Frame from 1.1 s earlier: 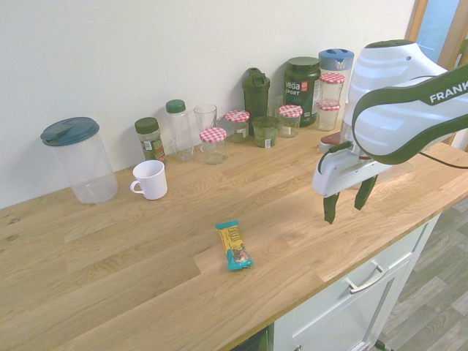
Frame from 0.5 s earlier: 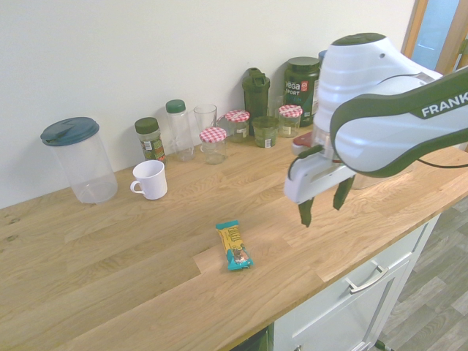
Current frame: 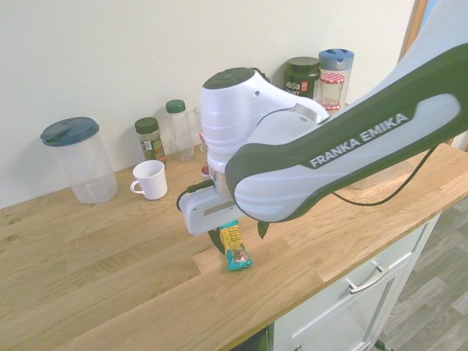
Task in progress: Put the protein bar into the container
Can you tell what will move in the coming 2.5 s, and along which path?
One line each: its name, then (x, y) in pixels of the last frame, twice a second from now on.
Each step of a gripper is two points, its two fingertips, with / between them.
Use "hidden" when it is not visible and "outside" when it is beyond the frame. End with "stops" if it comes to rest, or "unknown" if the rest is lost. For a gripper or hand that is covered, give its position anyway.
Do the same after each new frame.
teal and yellow protein bar: (234, 246) (234, 246) (234, 246) (234, 246) (237, 240) (281, 172)
robot gripper: (225, 254)/(262, 238) (223, 253)/(257, 239) (221, 252)/(253, 240) (221, 251)/(247, 242) (228, 244)/(243, 238) (271, 176)/(287, 173)

